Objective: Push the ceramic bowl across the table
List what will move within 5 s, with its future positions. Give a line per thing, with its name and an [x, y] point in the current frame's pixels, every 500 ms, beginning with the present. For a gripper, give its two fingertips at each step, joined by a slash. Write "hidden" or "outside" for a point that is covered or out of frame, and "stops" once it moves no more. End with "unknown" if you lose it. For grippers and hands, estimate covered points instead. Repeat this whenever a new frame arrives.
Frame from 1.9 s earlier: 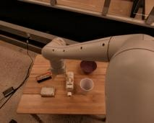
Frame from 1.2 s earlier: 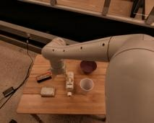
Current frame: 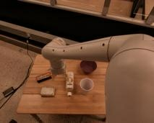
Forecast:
robot's right gripper: [54, 81]/[69, 79] [54, 81]/[69, 79] [54, 76]/[68, 76] [59, 70]/[72, 71] [65, 67]/[77, 68] [69, 67]/[80, 65] [72, 65]/[82, 62] [75, 66]/[84, 61] [78, 67]/[88, 63] [81, 71]/[92, 69] [85, 78]/[97, 77]

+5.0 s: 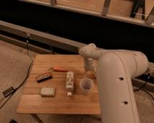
robot's right gripper: [85, 78]/[97, 77] [89, 79]/[101, 79] [91, 75]/[103, 76] [94, 73]/[106, 74] [92, 69]/[104, 70] [91, 69]/[103, 69] [93, 70]/[105, 71] [97, 72]/[109, 72] [101, 73]/[112, 73] [104, 73]/[116, 74] [109, 72]/[121, 73]

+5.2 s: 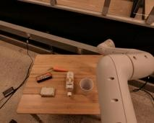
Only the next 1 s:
robot's right gripper: [111, 72]/[123, 74] [111, 70]/[123, 72] [104, 67]/[117, 69]

